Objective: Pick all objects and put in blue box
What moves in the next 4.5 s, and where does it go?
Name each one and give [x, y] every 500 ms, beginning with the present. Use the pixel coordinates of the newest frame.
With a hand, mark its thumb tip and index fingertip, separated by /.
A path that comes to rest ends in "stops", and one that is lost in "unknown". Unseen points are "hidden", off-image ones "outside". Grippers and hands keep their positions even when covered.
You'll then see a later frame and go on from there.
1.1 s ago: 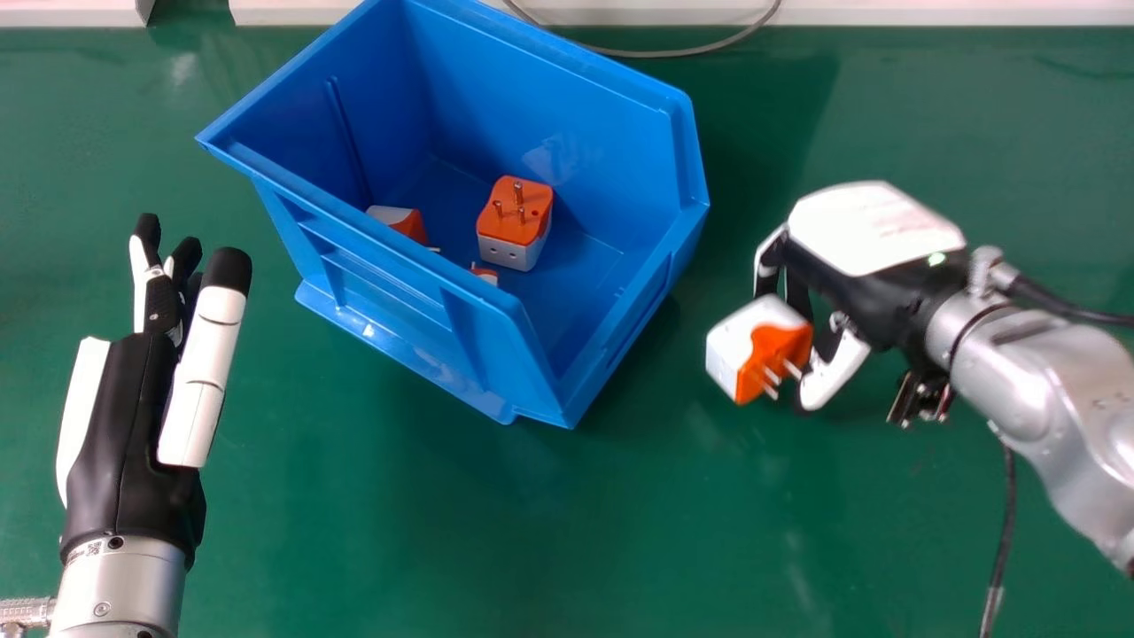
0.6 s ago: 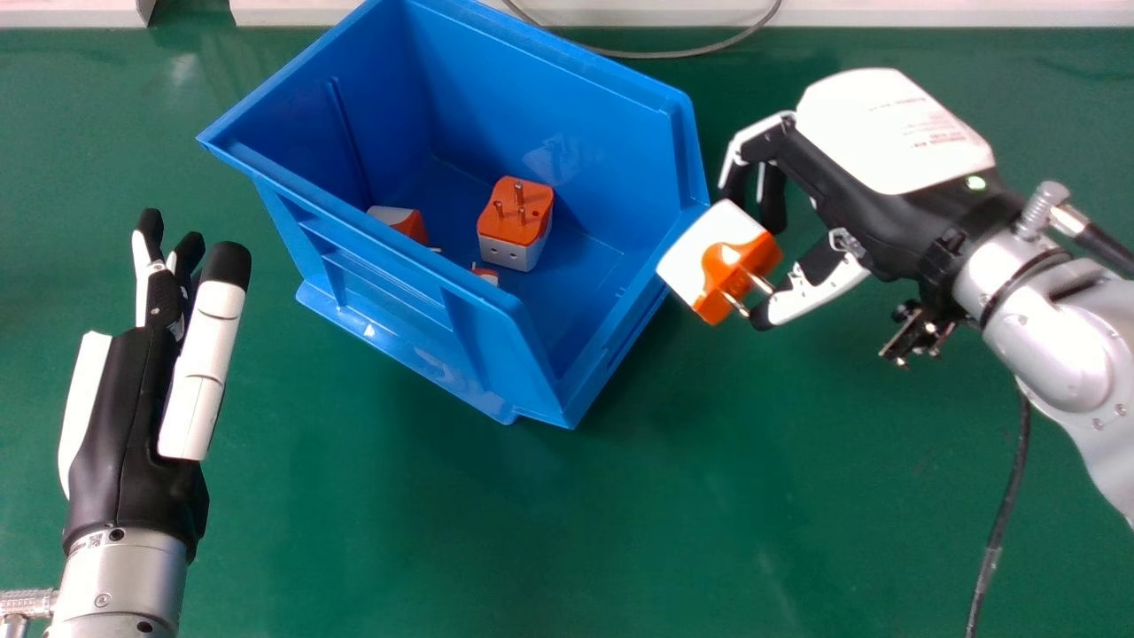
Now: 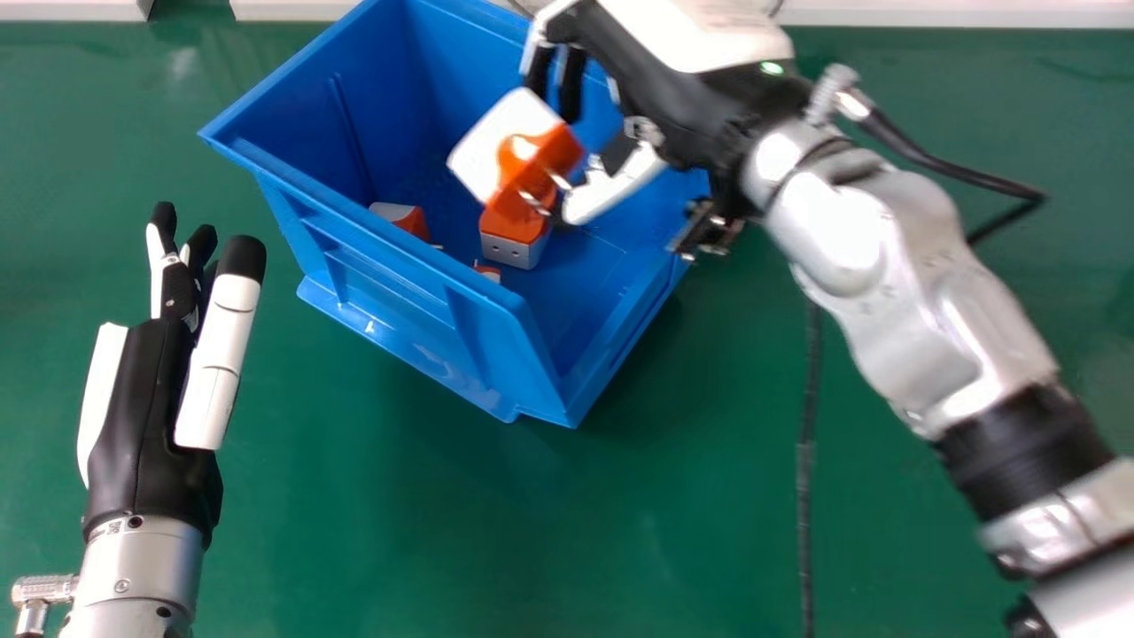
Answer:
white and orange plug adapter: [514, 156] [500, 172] [480, 188] [468, 195] [455, 203] [448, 209] stops
white and orange plug adapter: [514, 223] [514, 223] [514, 223] [522, 217] [530, 210] stops
left robot hand: [246, 246]/[165, 211] [252, 248]/[167, 204] [252, 250]/[167, 206] [249, 248]/[165, 205] [247, 245]/[164, 204] [240, 242]/[160, 205] [238, 254]/[162, 219] [241, 277]/[165, 240] [248, 291]/[165, 248] [250, 314]/[159, 262]
right robot hand: [563, 213]/[532, 89] [533, 222]/[514, 113] [507, 195]/[512, 99] [508, 180]/[539, 58] [510, 165]/[565, 17] [621, 161]/[714, 0] [746, 206]/[859, 69] [803, 255]/[903, 159] [854, 282]/[939, 191] [881, 340]/[959, 237]

